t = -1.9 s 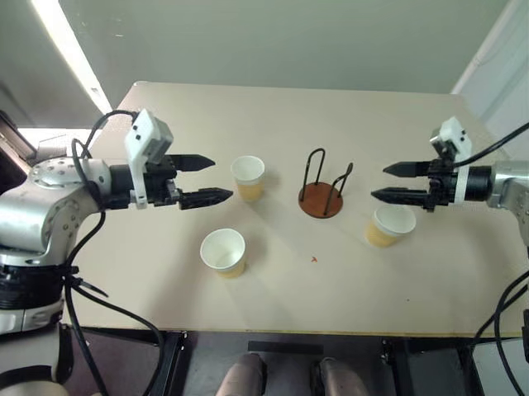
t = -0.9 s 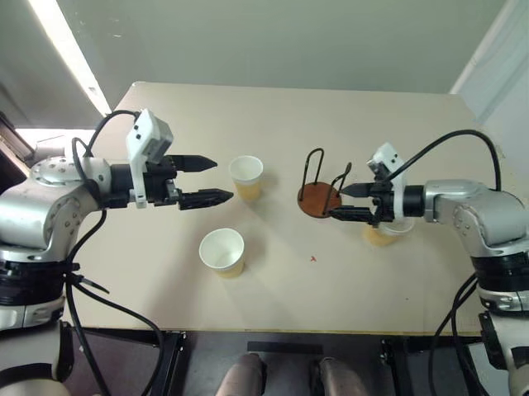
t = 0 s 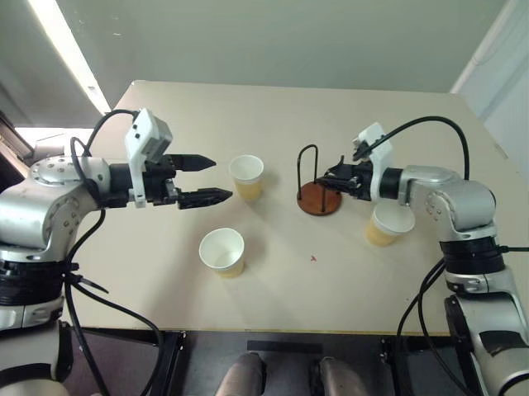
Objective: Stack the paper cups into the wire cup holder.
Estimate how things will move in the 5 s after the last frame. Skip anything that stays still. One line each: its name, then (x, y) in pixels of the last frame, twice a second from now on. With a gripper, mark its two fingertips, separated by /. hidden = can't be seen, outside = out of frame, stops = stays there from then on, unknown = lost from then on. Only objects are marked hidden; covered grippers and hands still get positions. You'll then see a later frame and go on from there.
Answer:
wire cup holder with wooden base: (320, 184) (322, 182) (321, 204) (321, 226) (322, 243) stops
left gripper: (217, 163)/(233, 193) (212, 164)/(229, 194) (218, 181)/(228, 214) (223, 197)/(227, 233) (229, 211)/(227, 250) (229, 213)/(228, 252) (231, 211)/(231, 250) (225, 217)/(219, 261) (215, 233)/(202, 281) (218, 244)/(203, 289) (222, 255)/(210, 286)
right gripper: (326, 172)/(315, 181) (329, 172)/(323, 176) (331, 203)/(329, 210) (332, 235)/(334, 245) (337, 256)/(340, 275) (341, 244)/(341, 269) (350, 248)/(351, 273) (358, 239)/(362, 266) (358, 232)/(364, 259) (354, 226)/(361, 254) (350, 212)/(354, 241)

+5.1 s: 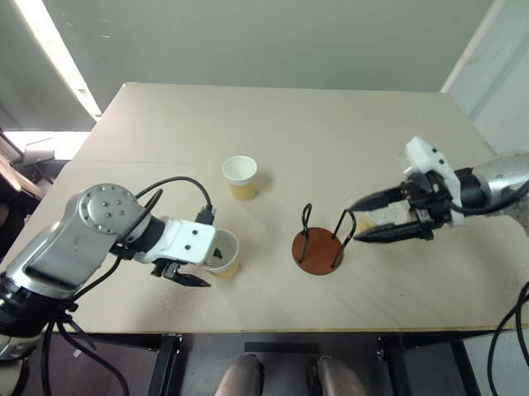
yellow paper cup: (222, 252) (220, 237) (261, 183) (307, 169) (335, 179) (340, 202) (341, 222) (331, 234) stops
yellow paper cup: (389, 224) (389, 224) (389, 224) (389, 224) (389, 224) (389, 224) (389, 224) (389, 224) (389, 224) (389, 224) (385, 184)
left gripper: (222, 257)/(212, 285) (218, 245)/(218, 257) (255, 188)/(259, 200) (300, 169)/(304, 184) (328, 178)/(329, 193) (333, 199)/(333, 215) (339, 219)/(332, 232) (335, 184)/(314, 226) (262, 171)/(250, 216) (253, 180)/(248, 225) (241, 195)/(233, 240)
right gripper: (349, 209)/(352, 238) (357, 192)/(360, 231) (364, 190)/(366, 232) (379, 184)/(379, 226) (401, 166)/(396, 209) (431, 137)/(420, 182) (440, 143)/(427, 189) (417, 166)/(408, 210) (384, 206)/(384, 246) (380, 219)/(380, 244) (387, 190)/(382, 198)

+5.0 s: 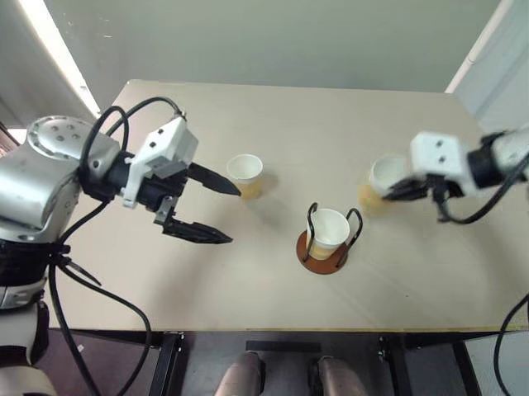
yellow paper cup: (385, 184) (369, 187) (352, 191) (340, 208) (334, 224) stops
yellow paper cup: (246, 177) (246, 177) (246, 177) (246, 177) (246, 177) (246, 177) (246, 177) (244, 175) (313, 148) (347, 170) (348, 193)
left gripper: (241, 195)/(233, 240) (242, 195)/(233, 240) (242, 195)/(233, 240) (243, 195)/(234, 241) (247, 185)/(241, 229) (234, 170)/(231, 202) (246, 174)/(240, 199) (247, 186)/(248, 193) (312, 153)/(313, 166) (343, 172)/(342, 187) (344, 195)/(342, 209)
right gripper: (387, 190)/(382, 198) (372, 195)/(368, 205) (357, 200)/(355, 211) (345, 218)/(344, 228) (323, 190)/(335, 225) (329, 145)/(332, 184) (332, 138)/(330, 176) (334, 136)/(331, 175) (369, 153)/(366, 192) (410, 148)/(402, 189) (435, 155)/(424, 198)

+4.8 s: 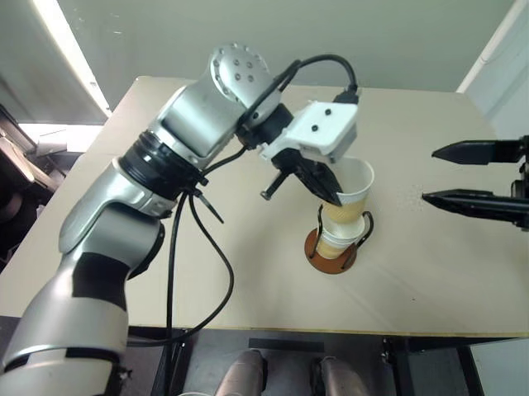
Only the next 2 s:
yellow paper cup: (347, 190) (350, 197) (346, 207) (342, 217) (340, 224)
left gripper: (342, 192)/(341, 206) (345, 200)/(344, 212) (307, 170)/(315, 189) (268, 140)/(285, 167) (223, 124)/(252, 151)
right gripper: (431, 154)/(422, 196) (441, 157)/(428, 200) (421, 158)/(411, 196) (402, 159)/(394, 192) (388, 157)/(381, 185)

